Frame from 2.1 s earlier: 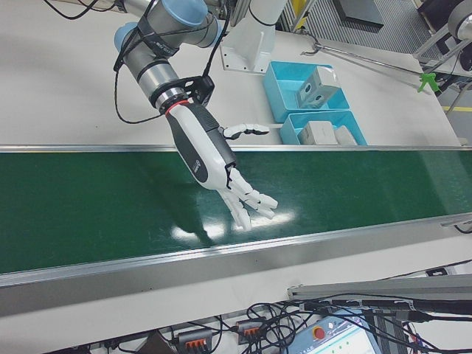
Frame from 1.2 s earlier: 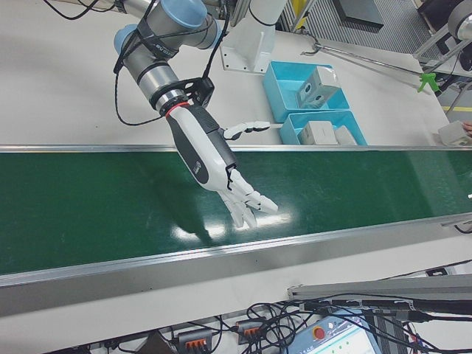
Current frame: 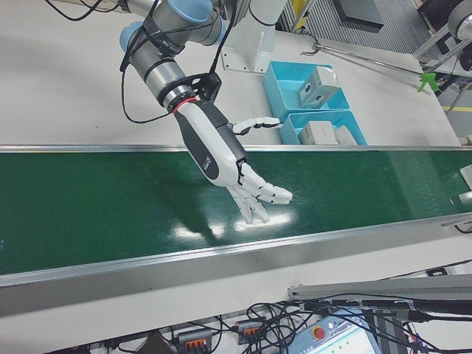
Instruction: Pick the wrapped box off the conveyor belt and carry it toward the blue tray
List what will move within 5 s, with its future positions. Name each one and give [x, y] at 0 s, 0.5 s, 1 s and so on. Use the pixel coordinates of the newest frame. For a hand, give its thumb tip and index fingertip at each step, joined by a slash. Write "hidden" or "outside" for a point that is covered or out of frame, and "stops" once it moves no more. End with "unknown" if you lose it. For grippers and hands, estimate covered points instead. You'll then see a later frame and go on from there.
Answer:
plastic-wrapped white box: [471, 175] [470, 173] [468, 172] [465, 171] [462, 171] [456, 170] [449, 171] [442, 171] [435, 171] [428, 171] [420, 171]
five-fingered robot hand: [280, 121]/[292, 195] [281, 119]/[295, 193] [282, 118]/[297, 192] [282, 118]/[298, 191] [282, 118]/[298, 191] [283, 117]/[299, 190] [284, 114]/[301, 187] [286, 112]/[304, 184] [287, 117]/[305, 188] [289, 126]/[306, 197] [293, 132]/[310, 203]

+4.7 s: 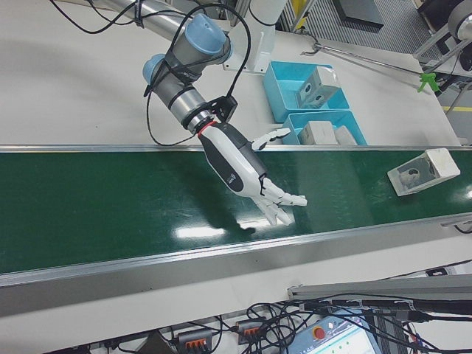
plastic-wrapped white box: [424, 171] [415, 172] [406, 172] [397, 173] [387, 173] [377, 174] [367, 174] [356, 174] [345, 175] [333, 175] [322, 174]
five-fingered robot hand: [290, 131]/[307, 201] [296, 134]/[313, 205] [295, 134]/[313, 205] [294, 135]/[312, 205] [291, 138]/[308, 208] [291, 139]/[307, 208] [291, 139]/[306, 206] [294, 140]/[310, 204] [299, 141]/[315, 202] [304, 142]/[320, 199] [306, 151]/[331, 205]

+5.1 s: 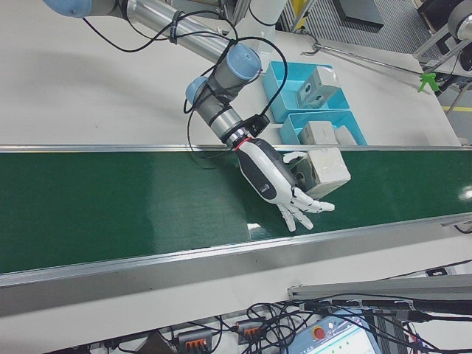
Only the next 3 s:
plastic-wrapped white box: [319, 174] [335, 151] [349, 126] [359, 94] [350, 86] [334, 88] [324, 89]
five-fingered robot hand: [307, 154]/[334, 207] [320, 132]/[342, 177] [334, 108]/[351, 146] [349, 78]/[361, 113] [351, 67]/[366, 110] [348, 64]/[370, 120] [346, 62]/[372, 126]

